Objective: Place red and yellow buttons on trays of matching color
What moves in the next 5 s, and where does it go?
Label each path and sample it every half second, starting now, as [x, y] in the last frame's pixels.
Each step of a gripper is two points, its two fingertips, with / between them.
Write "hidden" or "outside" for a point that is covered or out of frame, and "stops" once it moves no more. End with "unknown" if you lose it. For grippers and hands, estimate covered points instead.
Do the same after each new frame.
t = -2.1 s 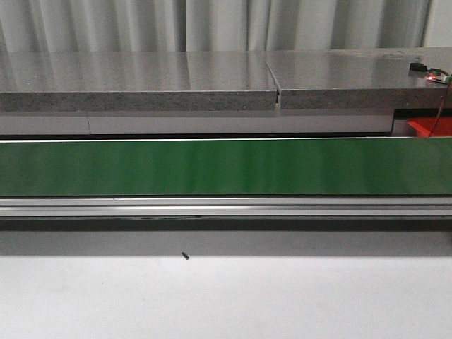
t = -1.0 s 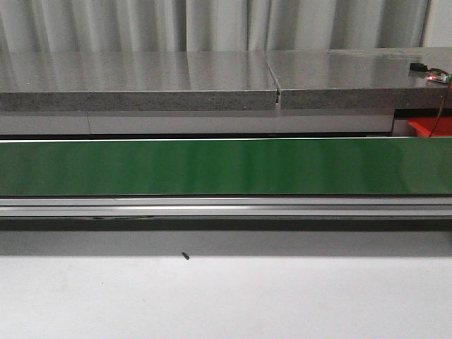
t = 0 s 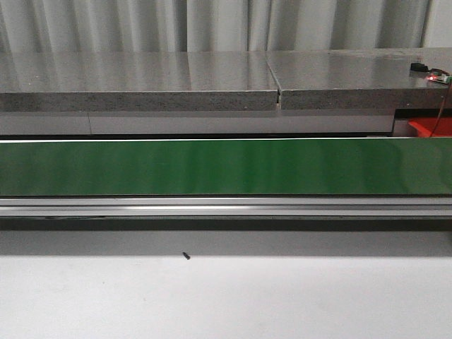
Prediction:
red mushroom button with blue base: hidden hidden hidden hidden hidden hidden hidden [3, 143] [14, 139] [34, 139] [55, 139]

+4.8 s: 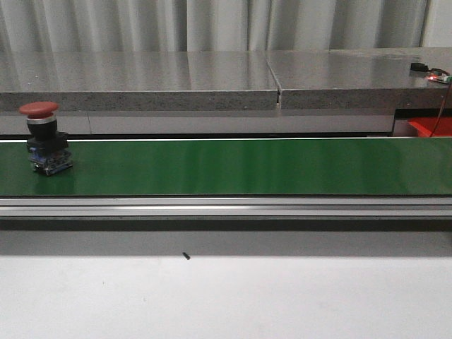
red mushroom button with blue base: [46, 139] [64, 139] [83, 139] [102, 138] [124, 138] [146, 138] [169, 138] [191, 138] [211, 138] [231, 138] [251, 138]
red mushroom button with yellow tab: hidden hidden hidden hidden hidden hidden hidden hidden [1, 148] [6, 140] [20, 139]

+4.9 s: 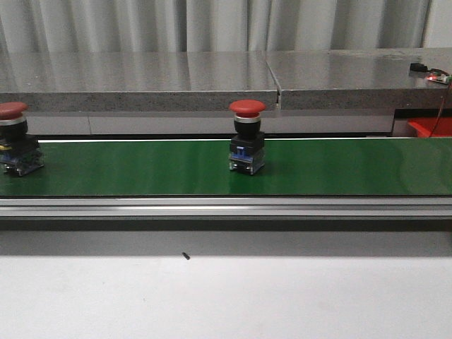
red mushroom button with blue base: [247, 138] [268, 137] [290, 137] [308, 137] [326, 137] [339, 119] hidden hidden hidden hidden hidden
red mushroom button with yellow tab: [16, 139] [37, 139] [57, 139] [76, 138] [95, 138] [114, 138] [133, 138] [154, 138] [175, 138] [194, 138] [214, 138]
robot's right gripper: outside [425, 13]/outside [331, 88]/[376, 92] [306, 108]/[348, 109] [313, 131]/[338, 130] [368, 67]/[393, 70] outside outside [451, 127]/outside [447, 90]/outside outside

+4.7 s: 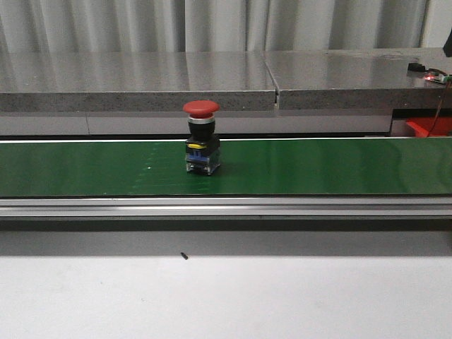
red mushroom button with yellow tab: [202, 138] [222, 137] [242, 137] [262, 137] [282, 137] [302, 138] [366, 61] hidden hidden hidden hidden
robot's right gripper: outside outside [425, 53]/outside [314, 76]/[358, 80] [270, 100]/[311, 101] [287, 124]/[308, 123] [386, 22]/[408, 26] outside outside outside outside

